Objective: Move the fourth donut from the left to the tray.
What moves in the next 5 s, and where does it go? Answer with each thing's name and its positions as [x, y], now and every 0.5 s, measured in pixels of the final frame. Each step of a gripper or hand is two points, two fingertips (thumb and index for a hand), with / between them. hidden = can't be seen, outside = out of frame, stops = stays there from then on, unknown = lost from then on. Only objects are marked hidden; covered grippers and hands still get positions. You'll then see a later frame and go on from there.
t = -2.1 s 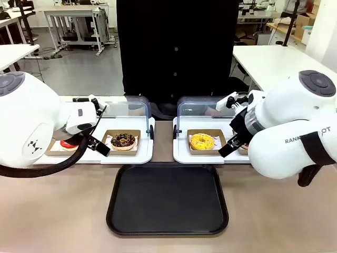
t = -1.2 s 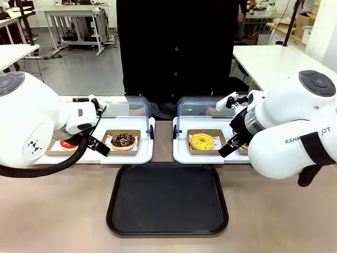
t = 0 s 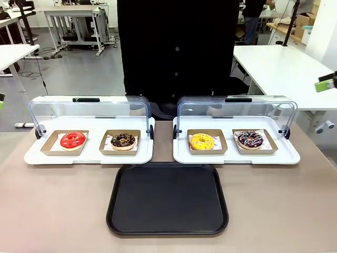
hand on the left: [143, 115]/[137, 119] [143, 115]/[137, 119] [143, 114]/[138, 119] [158, 93]/[156, 100] outside outside outside [138, 114]/[134, 119] [140, 114]/[135, 119] stops
hand on the right: [207, 114]/[213, 119] [207, 114]/[213, 119] [206, 114]/[212, 119] [207, 114]/[212, 119] [205, 113]/[211, 119] [208, 113]/[213, 118] [207, 113]/[213, 118] [206, 113]/[211, 118] [205, 113]/[210, 119] [205, 113]/[210, 119] [226, 98]/[230, 106]
robot's left gripper: [7, 110]/[8, 101] outside/[6, 100] outside/[6, 99] stops
robot's right gripper: [317, 84]/[313, 89] [327, 86]/[331, 90] [326, 89]/[330, 92] stops

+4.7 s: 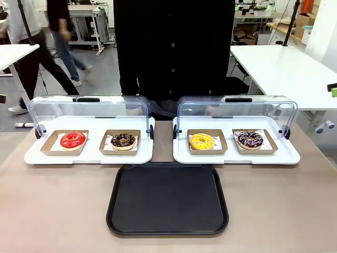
hand on the left: [141, 114]/[135, 119] [142, 114]/[136, 119] [141, 114]/[136, 119] [130, 114]/[125, 119] [122, 114]/[116, 120] [125, 113]/[120, 119] [139, 114]/[134, 119] [144, 114]/[138, 119] stops
hand on the right: [205, 113]/[210, 119] [241, 88]/[244, 98] [261, 79]/[263, 94] [258, 86]/[261, 100] stops
robot's right gripper: [326, 91]/[331, 94] [326, 91]/[331, 94] [326, 91]/[331, 94] [326, 91]/[331, 94] [326, 91]/[331, 94] [326, 91]/[331, 94] [321, 89]/[326, 94] [291, 103]/[298, 119] [273, 128]/[281, 151] [270, 131]/[278, 154] [270, 132]/[278, 154]

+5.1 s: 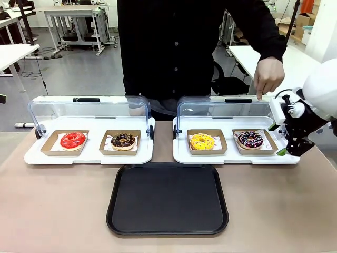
chocolate donut with pink and white drizzle in a cardboard box: [254, 141] [254, 141] [254, 141] [254, 141] [254, 141] [254, 141] [254, 141] [253, 140] [253, 130] [245, 129] [228, 129]
hand on the right: [256, 87]/[260, 101] [256, 87]/[260, 101] [256, 87]/[260, 101] [256, 87]/[260, 101] [256, 87]/[260, 101] [256, 87]/[260, 101] [239, 93]/[242, 105] [209, 102]/[211, 111] [207, 112]/[212, 117] [206, 113]/[211, 119] [205, 113]/[210, 119]
robot's right gripper: [270, 132]/[278, 155] [268, 132]/[275, 153] [268, 134]/[274, 154] [267, 136]/[273, 156] [267, 141]/[272, 157] [269, 150]/[270, 152] [269, 152]/[270, 154] [269, 152]/[269, 152] [270, 147]/[270, 147] [266, 141]/[266, 141] [248, 146]/[248, 146]

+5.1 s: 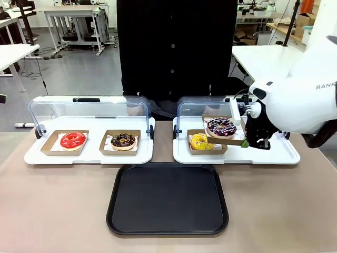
chocolate donut with pink and white drizzle in a cardboard box: [224, 129] [222, 130] [208, 135] [178, 155] [159, 178] [155, 191] [156, 192] [157, 191] stops
robot's right gripper: [244, 146]/[244, 146] [241, 147]/[241, 147] [224, 153]/[224, 153] [193, 170]/[193, 171] [177, 201]/[177, 201] [174, 212]/[174, 212] [175, 205]/[175, 219] [174, 197]/[174, 213] [179, 172]/[178, 202] [184, 166]/[183, 199] [184, 167]/[183, 200]

